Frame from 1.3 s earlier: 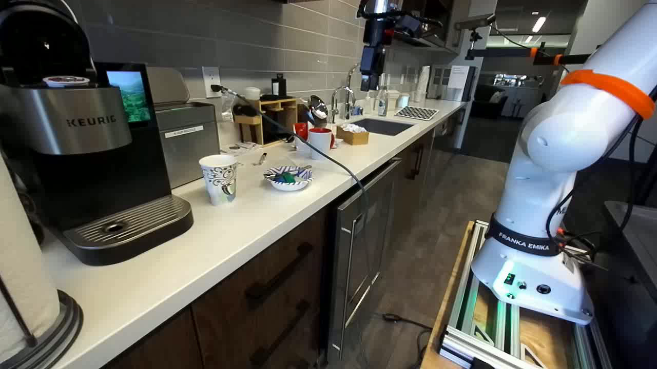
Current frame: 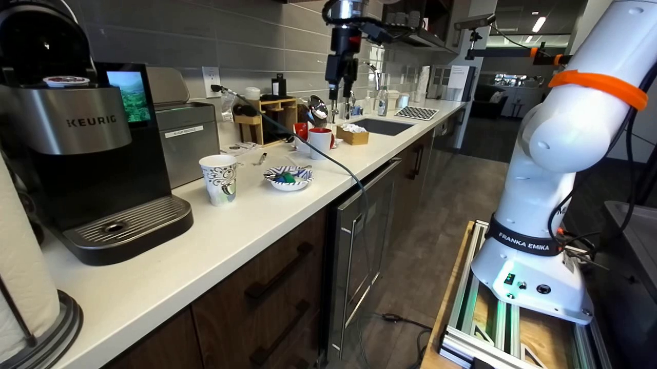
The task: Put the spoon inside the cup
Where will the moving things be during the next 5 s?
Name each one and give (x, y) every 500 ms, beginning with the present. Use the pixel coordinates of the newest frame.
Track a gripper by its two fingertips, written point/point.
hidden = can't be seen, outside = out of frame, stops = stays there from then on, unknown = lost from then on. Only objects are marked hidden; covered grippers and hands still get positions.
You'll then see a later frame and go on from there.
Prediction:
gripper: (347, 97)/(335, 100) (304, 113)/(282, 115) (293, 118)/(269, 118) (283, 132)/(254, 134) (288, 146)/(262, 148) (283, 149)/(257, 151) (276, 153)/(251, 151) (268, 162)/(254, 160) (268, 160)/(254, 158) (261, 164)/(253, 163) (261, 160)/(258, 159)

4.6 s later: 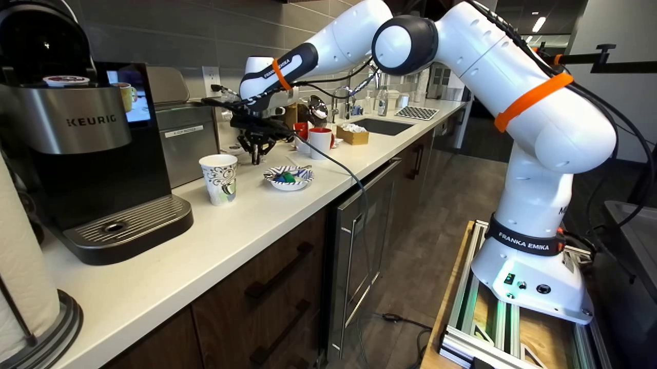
metal spoon: (258, 159) (258, 155) (255, 140) (252, 131) (255, 121) (249, 114) (242, 132) (236, 151) (229, 170) (225, 170) (222, 170)
gripper: (259, 163)/(255, 162) (260, 158)/(257, 157) (261, 134)/(257, 133) (256, 130)/(252, 129) (266, 114)/(262, 111) (270, 95)/(265, 92) (255, 100)/(249, 97) (236, 125)/(231, 123) (240, 134)/(226, 131) (256, 132)/(221, 124) (287, 132)/(256, 129)

